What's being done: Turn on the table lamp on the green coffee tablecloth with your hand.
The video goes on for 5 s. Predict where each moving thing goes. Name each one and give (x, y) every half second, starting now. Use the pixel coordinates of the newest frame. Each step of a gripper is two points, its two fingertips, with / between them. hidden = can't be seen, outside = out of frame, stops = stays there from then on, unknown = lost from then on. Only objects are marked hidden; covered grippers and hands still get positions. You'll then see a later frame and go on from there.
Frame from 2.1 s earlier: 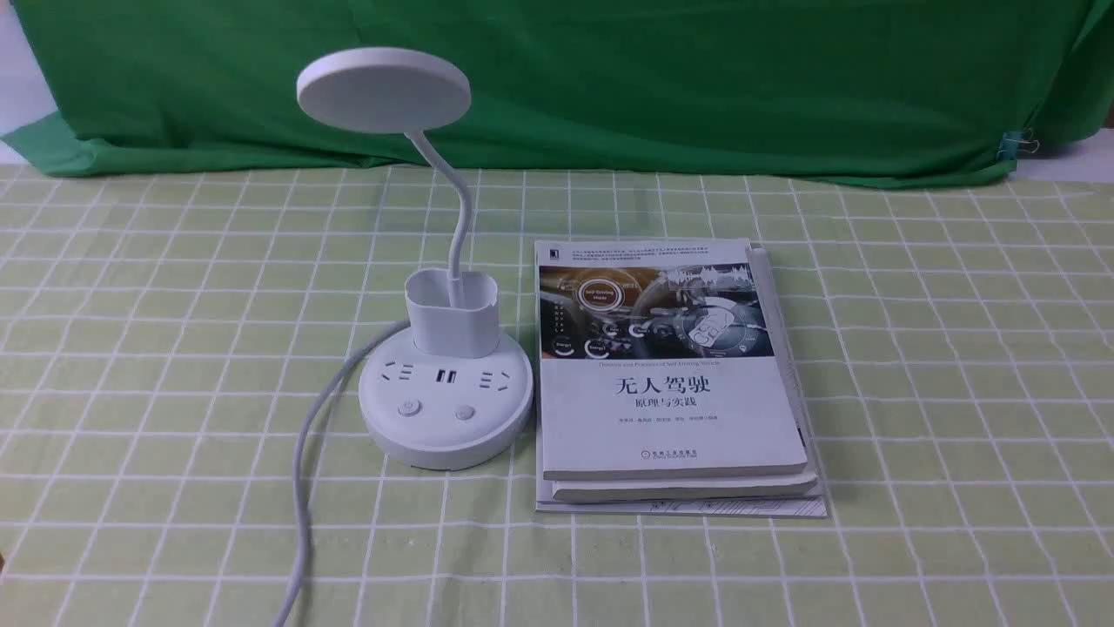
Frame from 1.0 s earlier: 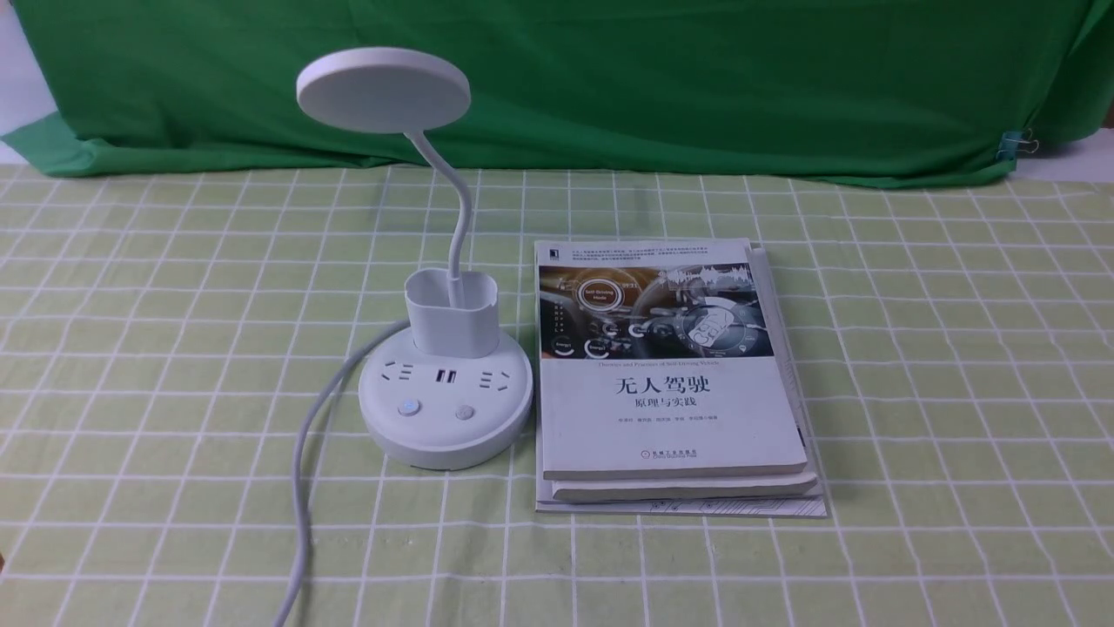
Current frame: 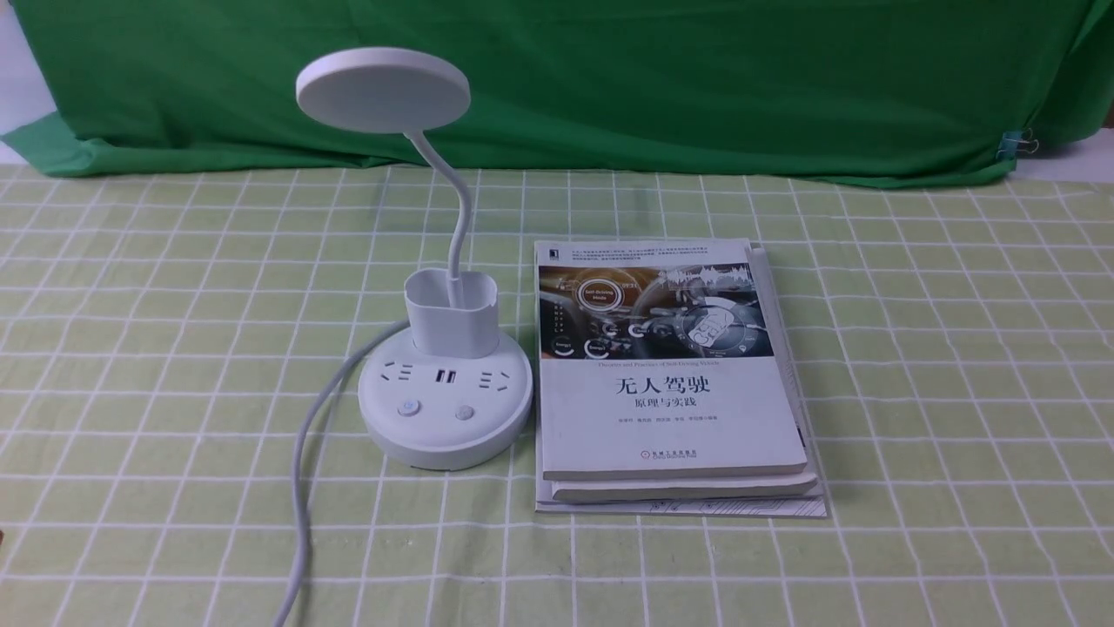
robot's left gripper: outside outside outside (289, 457)/(294, 456) (446, 377)/(452, 379) (462, 405)/(467, 407) (464, 392)/(466, 392) (469, 402)/(470, 403) (466, 396)/(468, 397) (475, 393)/(476, 393) (463, 414)/(464, 414)

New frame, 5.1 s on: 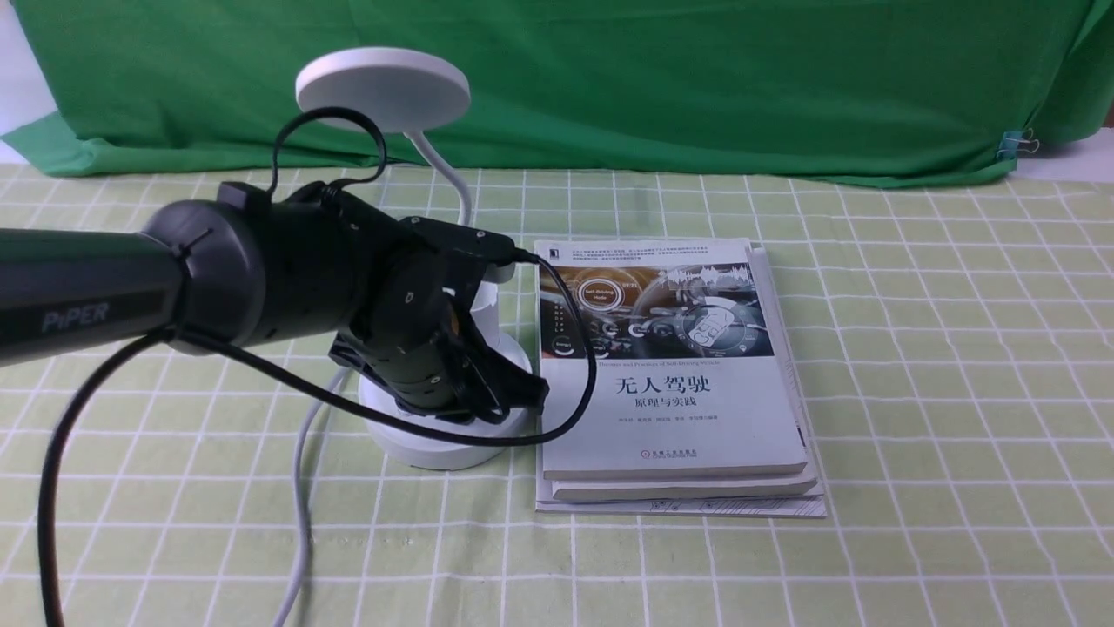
robot's left gripper: (463, 414)/(464, 415) (460, 425)/(461, 426) (458, 429)/(460, 430) (432, 385)/(434, 386) (452, 394)/(455, 395) (450, 394)/(452, 394) (457, 399)/(459, 400) (461, 399)/(463, 400) (460, 411)/(462, 412) (434, 374)/(436, 375) (327, 375)/(330, 376)

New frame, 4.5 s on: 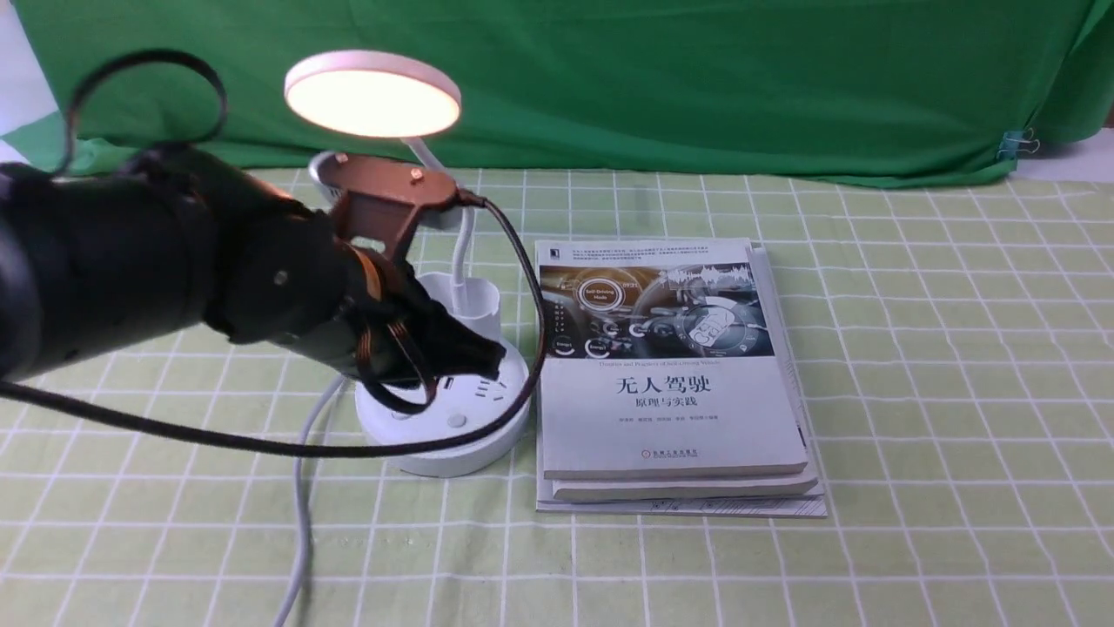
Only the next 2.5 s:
robot's left gripper: (430, 362)/(432, 363) (314, 384)/(317, 385) (132, 521)/(135, 522) (97, 525)/(101, 526) (107, 534)/(110, 535) (29, 542)/(33, 542)

